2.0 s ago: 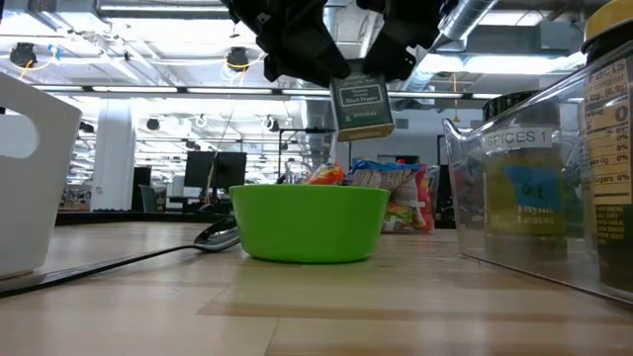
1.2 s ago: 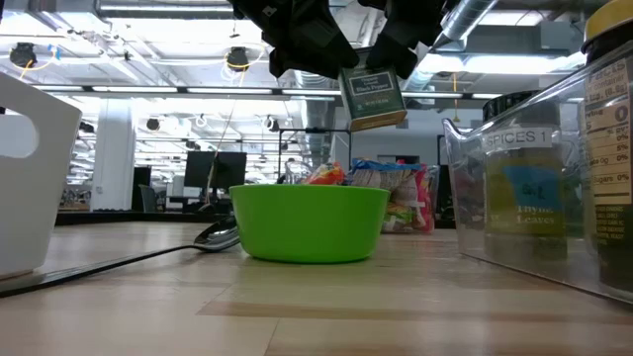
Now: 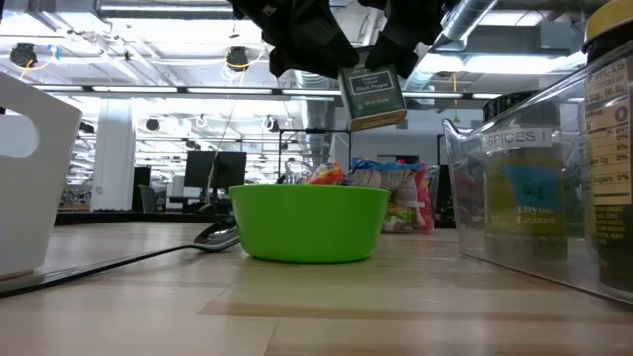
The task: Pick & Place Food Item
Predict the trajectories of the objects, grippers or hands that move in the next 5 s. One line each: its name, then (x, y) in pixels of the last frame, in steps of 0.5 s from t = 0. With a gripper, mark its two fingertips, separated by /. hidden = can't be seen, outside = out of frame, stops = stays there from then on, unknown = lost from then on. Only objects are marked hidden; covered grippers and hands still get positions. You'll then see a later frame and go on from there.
black pepper tin: (371, 89) (376, 92) (381, 94) (381, 94) (383, 96) (385, 97) (382, 95) (377, 92) (375, 91) (375, 91) (366, 76)
robot's left gripper: (348, 68)/(356, 53) (338, 78)/(351, 53) (314, 76)/(325, 52) (290, 94)/(299, 74) (258, 111)/(263, 96) (244, 97)/(250, 90) (235, 18)/(236, 10) outside outside (177, 28)/(177, 28) (178, 34)/(178, 33)
robot's right gripper: (369, 69)/(366, 81) (371, 71)/(368, 83) (377, 73)/(374, 85) (378, 74)/(375, 86) (379, 75)/(376, 86) (384, 78)/(380, 89) (379, 75)/(375, 86) (374, 71)/(371, 83) stops

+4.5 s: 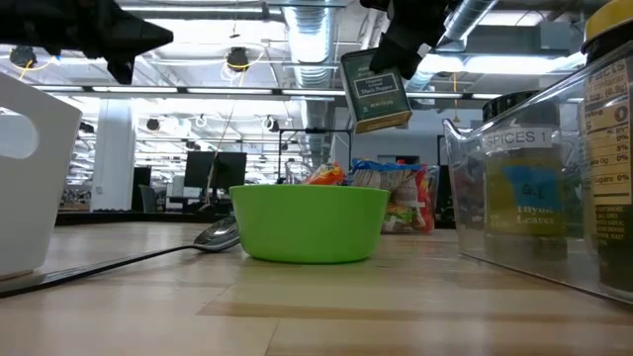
black pepper tin: (375, 91) (366, 76) (357, 61) (360, 29) (369, 0) hidden hidden hidden hidden hidden hidden
robot's right gripper: (373, 70)/(370, 82) (371, 69)/(368, 81) (358, 41)/(353, 55) (347, 1)/(341, 18) outside outside outside outside outside outside outside

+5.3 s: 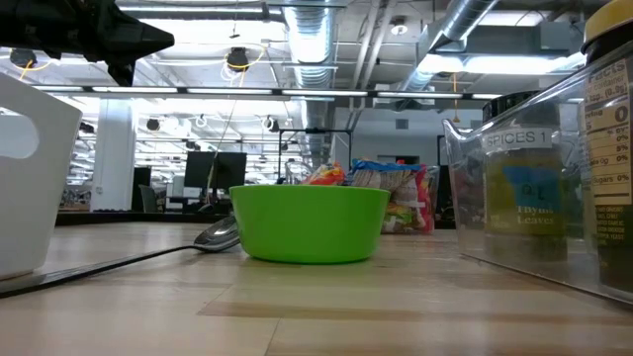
robot's right gripper: outside outside outside outside outside outside outside (290, 15)/(290, 15) (377, 31)/(377, 31) (441, 13)/(441, 13) (409, 20)/(409, 20)

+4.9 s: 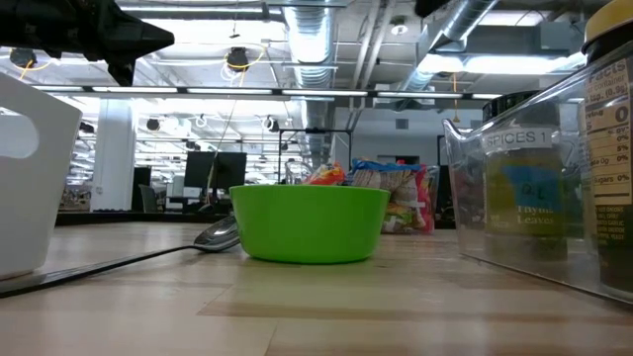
robot's right gripper: (418, 17)/(418, 17) (381, 37)/(381, 37) (462, 81)/(462, 81) (570, 127)/(570, 127) outside outside outside outside outside outside outside

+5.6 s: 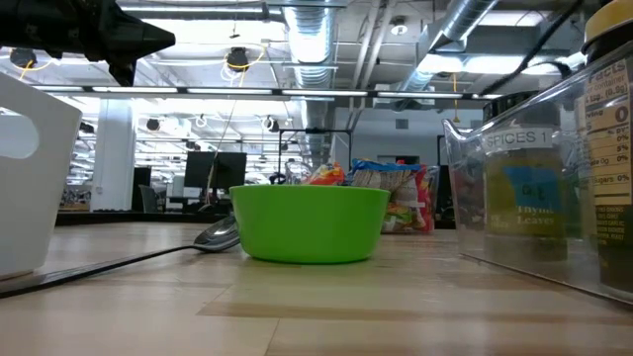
red and white snack packet: hidden hidden hidden hidden hidden (435, 98) (397, 96) (364, 128) (370, 160) (375, 164) (377, 165)
robot's right gripper: outside (574, 159)/(574, 159) (540, 145)/(540, 145) (513, 127)/(513, 127) (491, 109)/(491, 109) (425, 60)/(425, 60) (368, 37)/(368, 37) (363, 108)/(363, 108) (365, 151)/(365, 151) (368, 155)/(369, 155) (365, 152)/(374, 158)

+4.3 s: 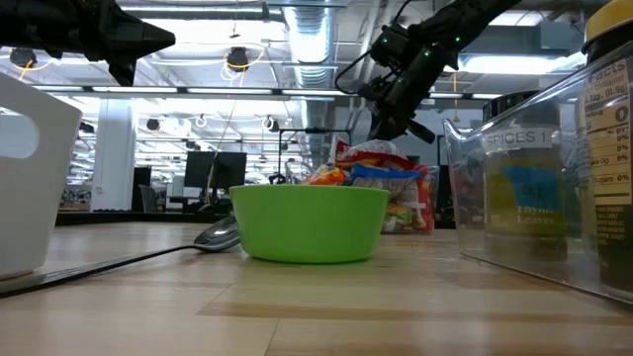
robot's right gripper: (367, 154)/(367, 154) (365, 153)/(372, 157) (366, 145)/(377, 152) (362, 117)/(366, 121) (358, 152)/(358, 152) (358, 137)/(358, 137) (391, 80)/(391, 80) (474, 76)/(474, 76) (502, 87)/(503, 87) (497, 92)/(497, 92) (516, 131)/(516, 131)

